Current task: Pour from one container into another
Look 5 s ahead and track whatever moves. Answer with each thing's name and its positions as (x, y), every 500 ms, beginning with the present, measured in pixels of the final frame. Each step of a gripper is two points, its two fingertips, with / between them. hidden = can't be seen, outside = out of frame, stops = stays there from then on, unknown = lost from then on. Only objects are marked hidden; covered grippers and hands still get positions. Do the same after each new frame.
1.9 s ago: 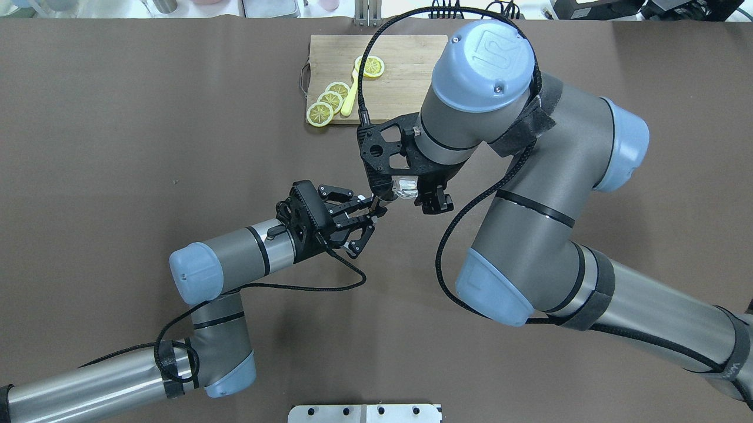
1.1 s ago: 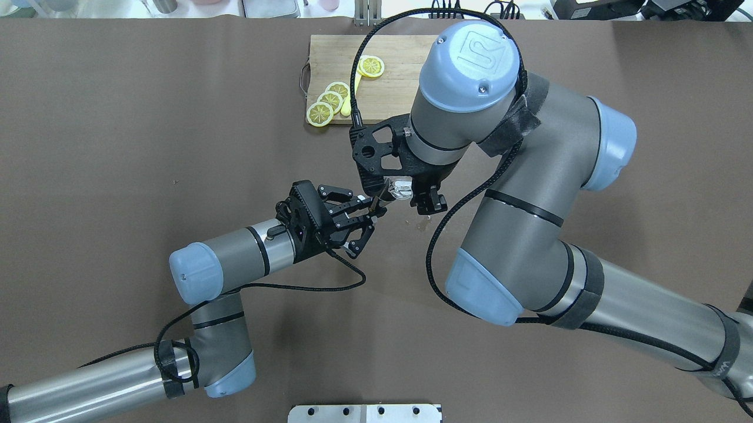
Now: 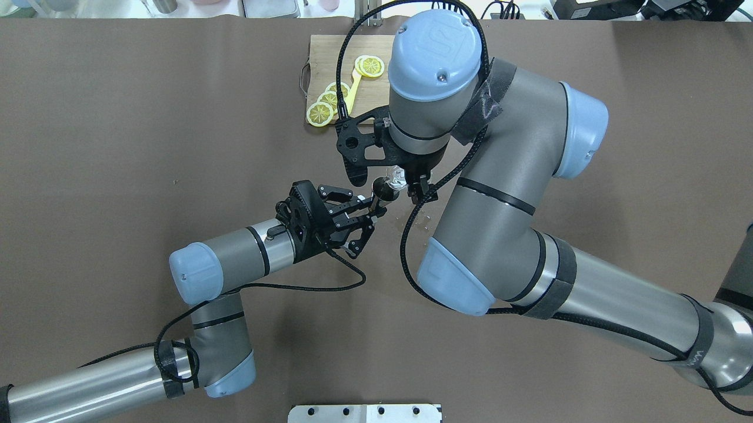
steel jigger: (380, 199) (380, 199) (380, 199) (380, 199) (379, 198) (375, 190) (349, 160) (318, 143) (305, 129) (290, 115) (254, 103)
small clear glass cup: (397, 180) (397, 180) (396, 180) (394, 181) (413, 164) (452, 134) (507, 111) (549, 100) (572, 105) (592, 111) (602, 125)
robot's left gripper: (381, 201)/(387, 210) (381, 201)/(387, 210) (381, 200)/(386, 210) (381, 201)/(387, 210) (380, 200)/(386, 210) (374, 193)/(380, 202) (346, 164)/(352, 173) (317, 146)/(323, 156) (301, 128)/(308, 137) (292, 120)/(300, 129) (256, 109)/(266, 116)
robot's right gripper: (413, 194)/(406, 168) (415, 192)/(407, 167) (414, 193)/(406, 167) (409, 197)/(400, 170) (424, 184)/(416, 157) (458, 159)/(450, 132) (507, 139)/(500, 112) (543, 123)/(537, 96) (561, 121)/(560, 94) (577, 130)/(581, 104) (586, 138)/(590, 115)

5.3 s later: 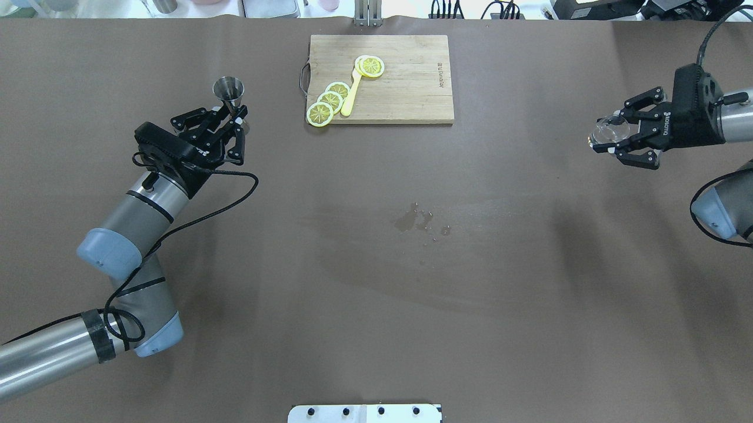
steel jigger: (232, 96) (205, 82) (200, 71) (187, 69) (174, 66) (167, 73) (166, 87) (164, 101) (176, 117) (191, 133) (205, 150)
small clear glass cup: (607, 134) (613, 162) (614, 178) (601, 188) (587, 199) (580, 205) (578, 209) stops
robot's left gripper: (237, 102)/(247, 107) (212, 87)/(223, 91) (209, 75)/(220, 78) (205, 56)/(218, 59) (182, 69)/(195, 68) (167, 79)/(179, 76) (162, 93)/(173, 89) (167, 106)/(178, 102) (181, 121)/(191, 118) (197, 139)/(208, 136) (208, 153)/(218, 151)
robot's right gripper: (593, 148)/(597, 125) (603, 177)/(602, 155) (604, 190)/(602, 168) (592, 188)/(592, 166) (573, 205)/(573, 184) (570, 220)/(570, 198) (569, 223)/(568, 201) (568, 223)/(567, 202) (564, 220)/(564, 199) (562, 217)/(562, 193) (562, 219)/(562, 191)

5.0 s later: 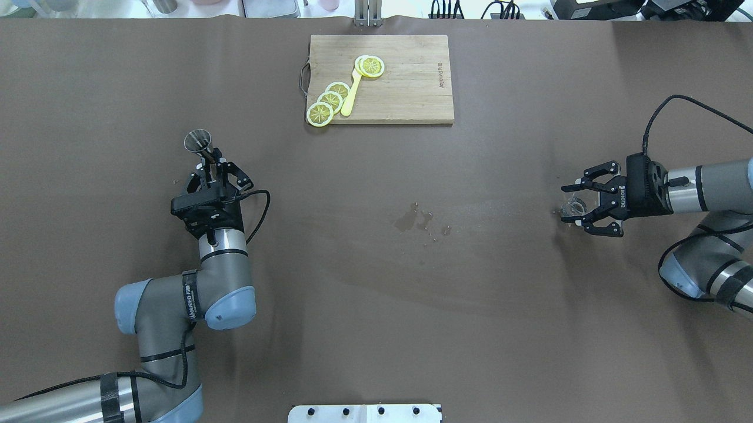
steel jigger: (205, 149) (211, 160) (215, 164) (218, 171) stops
robot's left gripper: (207, 153)/(218, 150) (212, 163)/(223, 161) (215, 166)/(225, 164) (214, 169)/(230, 165) (201, 177)/(244, 168) (195, 182)/(241, 172) (172, 190)/(221, 183) (174, 172)/(229, 170) (177, 93)/(234, 108) (150, 44)/(201, 72) (102, 50)/(147, 74)
robot's right gripper: (562, 219)/(562, 191) (562, 219)/(562, 189) (563, 210)/(564, 174) (580, 174)/(585, 135) (621, 117)/(633, 75) (672, 88)/(693, 56) (740, 86)/outside outside outside outside outside

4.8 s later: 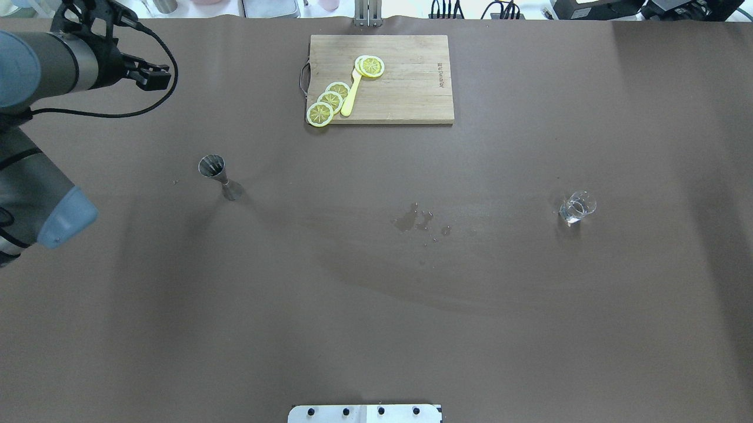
robot's left gripper: (119, 45)/(165, 71) (60, 73)/(104, 89) (4, 125)/(46, 129) outside outside outside outside outside outside outside outside

